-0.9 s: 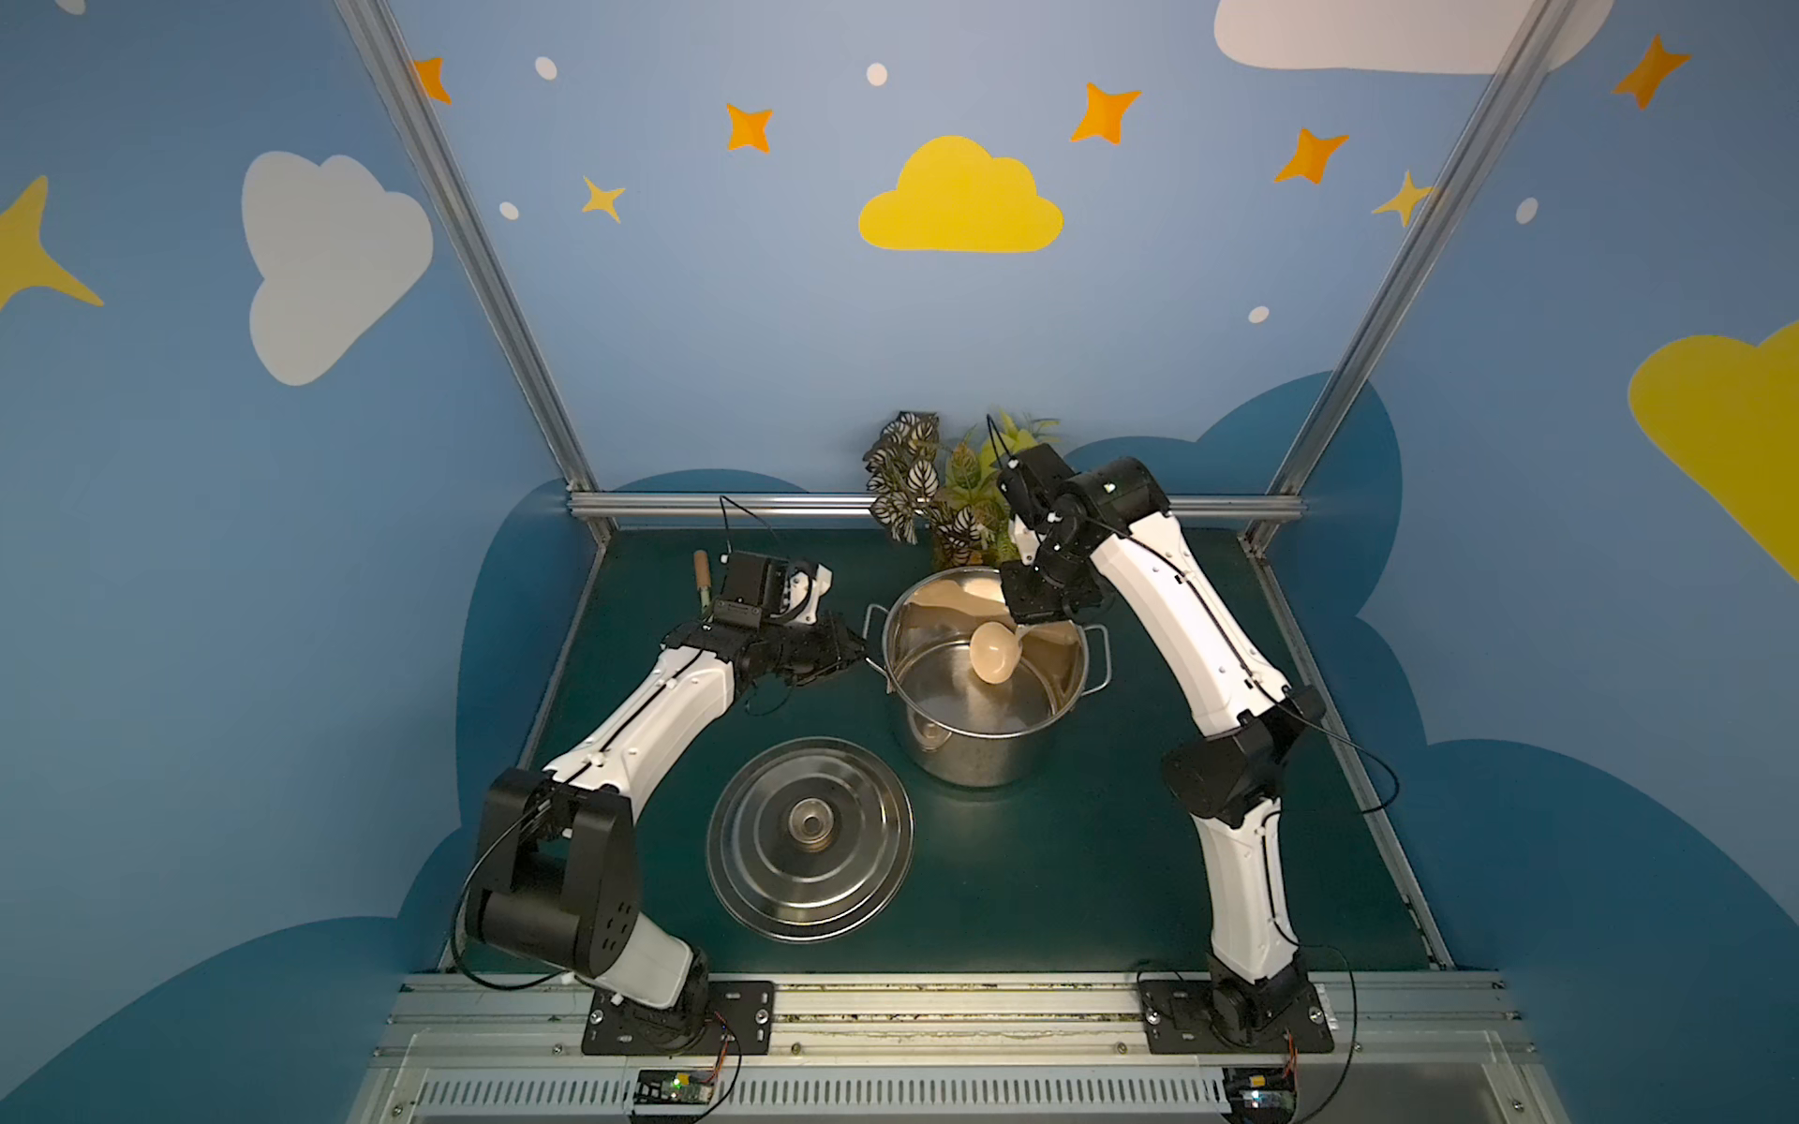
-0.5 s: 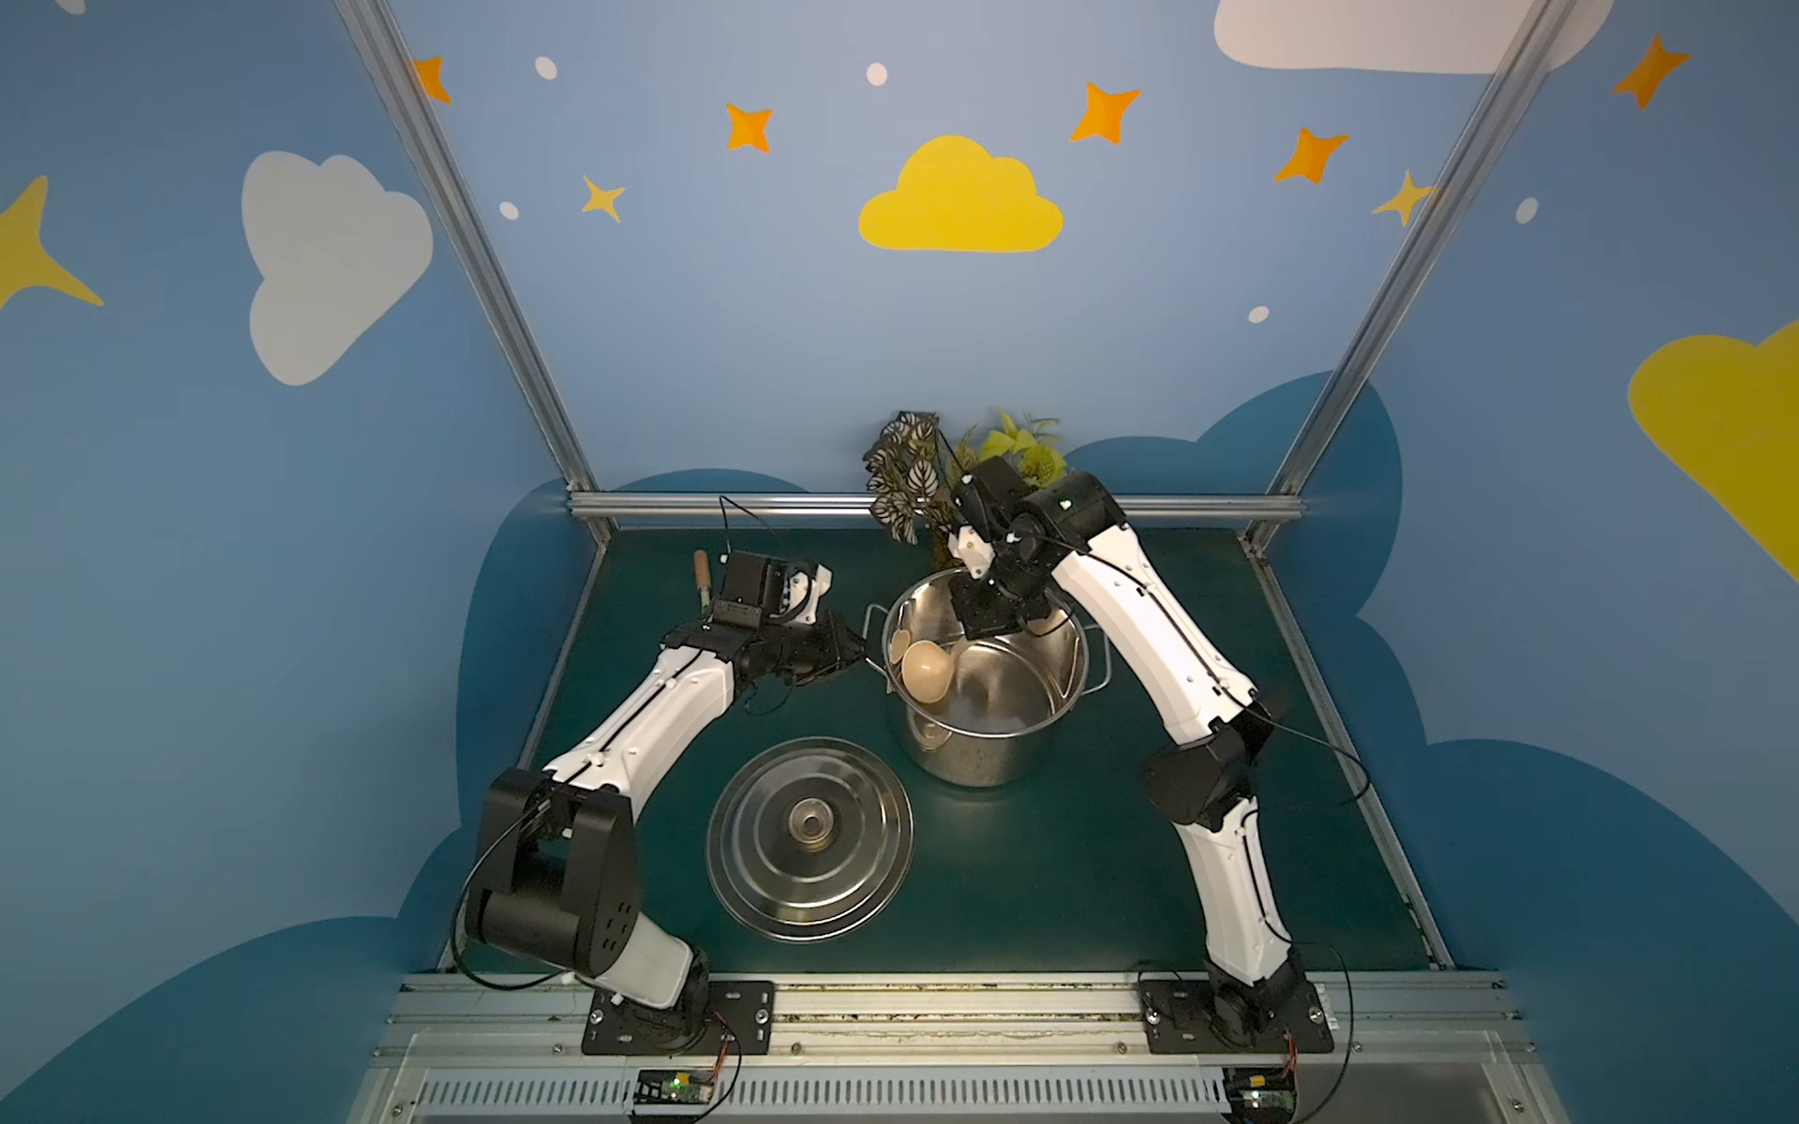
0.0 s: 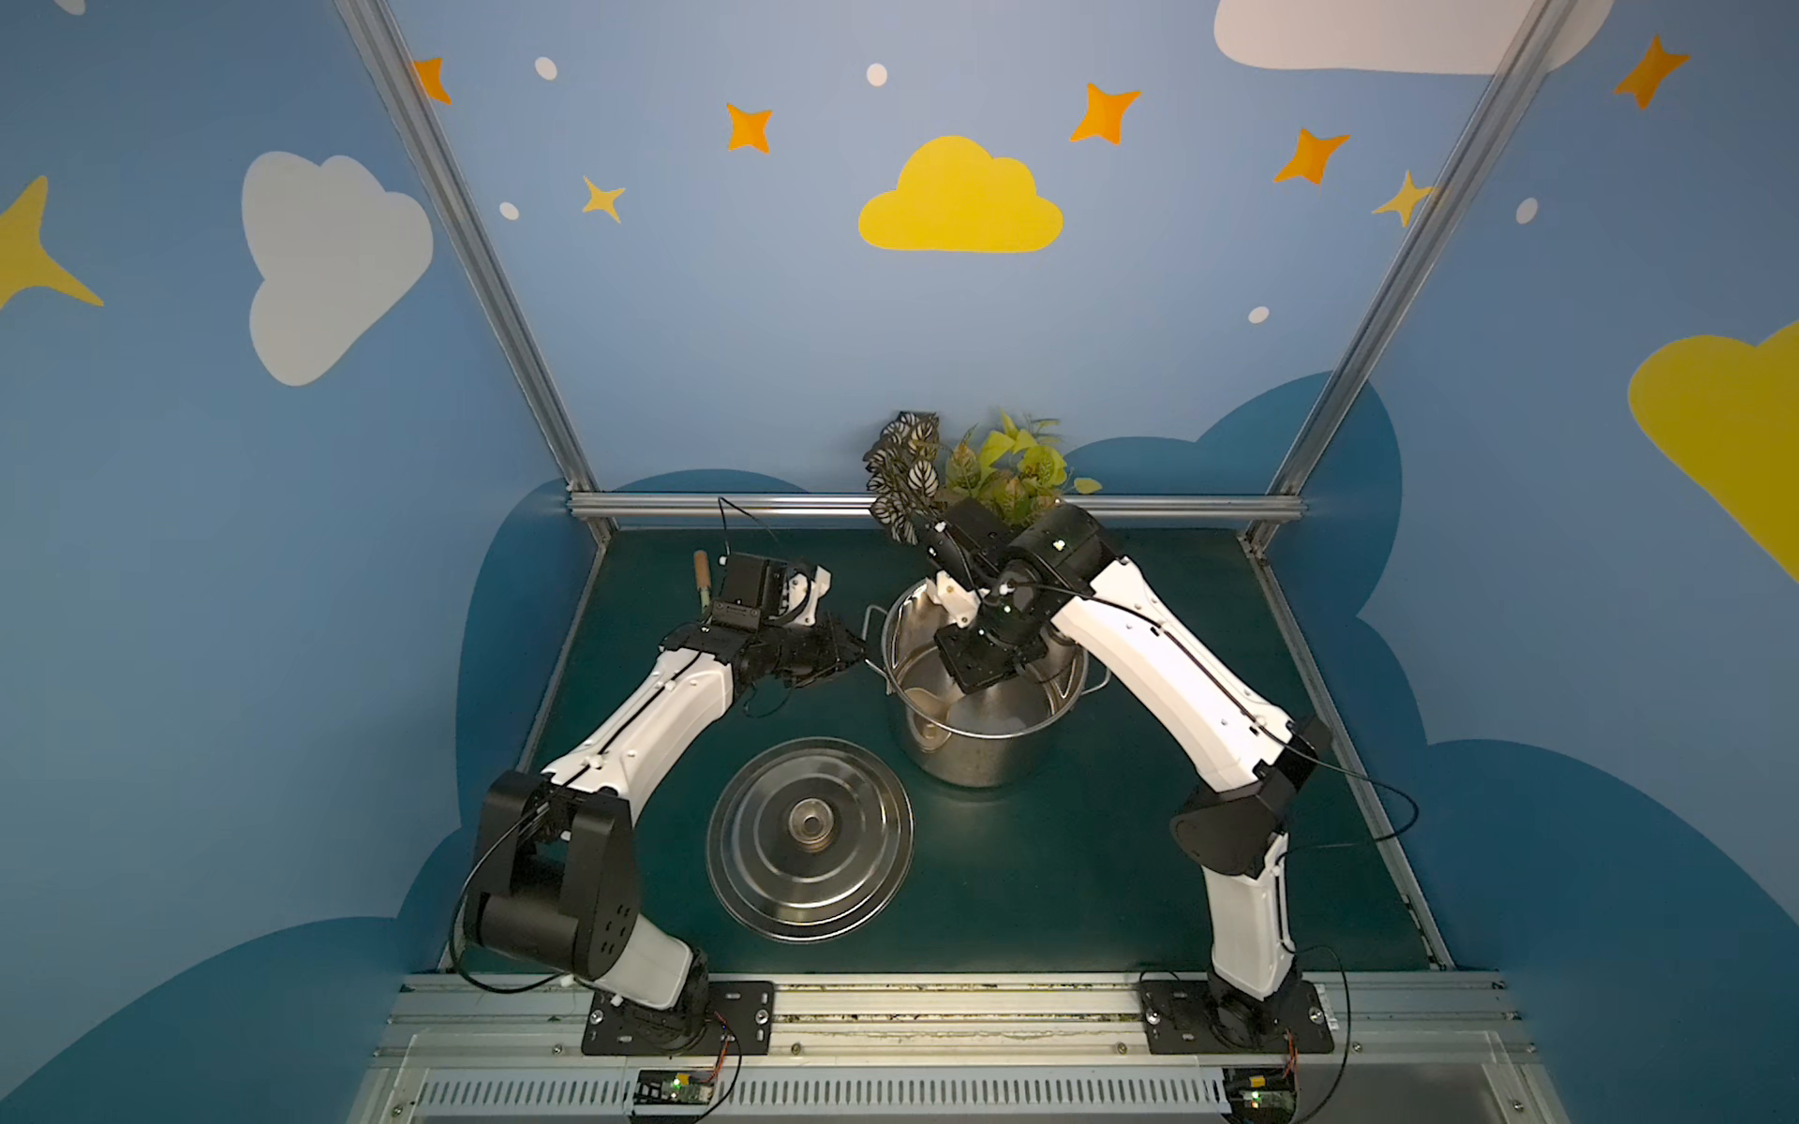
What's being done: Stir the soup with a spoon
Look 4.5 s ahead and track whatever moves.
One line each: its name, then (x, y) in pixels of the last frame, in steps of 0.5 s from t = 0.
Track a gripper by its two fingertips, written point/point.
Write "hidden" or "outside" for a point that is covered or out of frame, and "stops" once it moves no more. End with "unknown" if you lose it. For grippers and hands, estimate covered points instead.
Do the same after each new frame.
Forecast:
beige ladle: (942, 697) (1023, 688) (1054, 655) (1162, 634) (1154, 690) (1140, 728) (1138, 756) stops
left gripper: (869, 655)/(866, 643) (869, 658)/(866, 646) (874, 660)/(871, 646) (886, 658)/(881, 642) (877, 673)/(871, 650) (858, 688)/(855, 661) (830, 689)/(827, 663) (794, 715)/(790, 688) (774, 735)/(770, 705) (790, 733)/(793, 700)
right gripper: (967, 691)/(956, 680) (1046, 680)/(1034, 672) (1102, 666)/(1102, 652) (1217, 682)/(1224, 668) (1206, 737)/(1212, 723) (1186, 782)/(1196, 765) (1206, 791)/(1228, 767) (1221, 774)/(1245, 746) (1194, 743)/(1213, 715) (1158, 733)/(1169, 700)

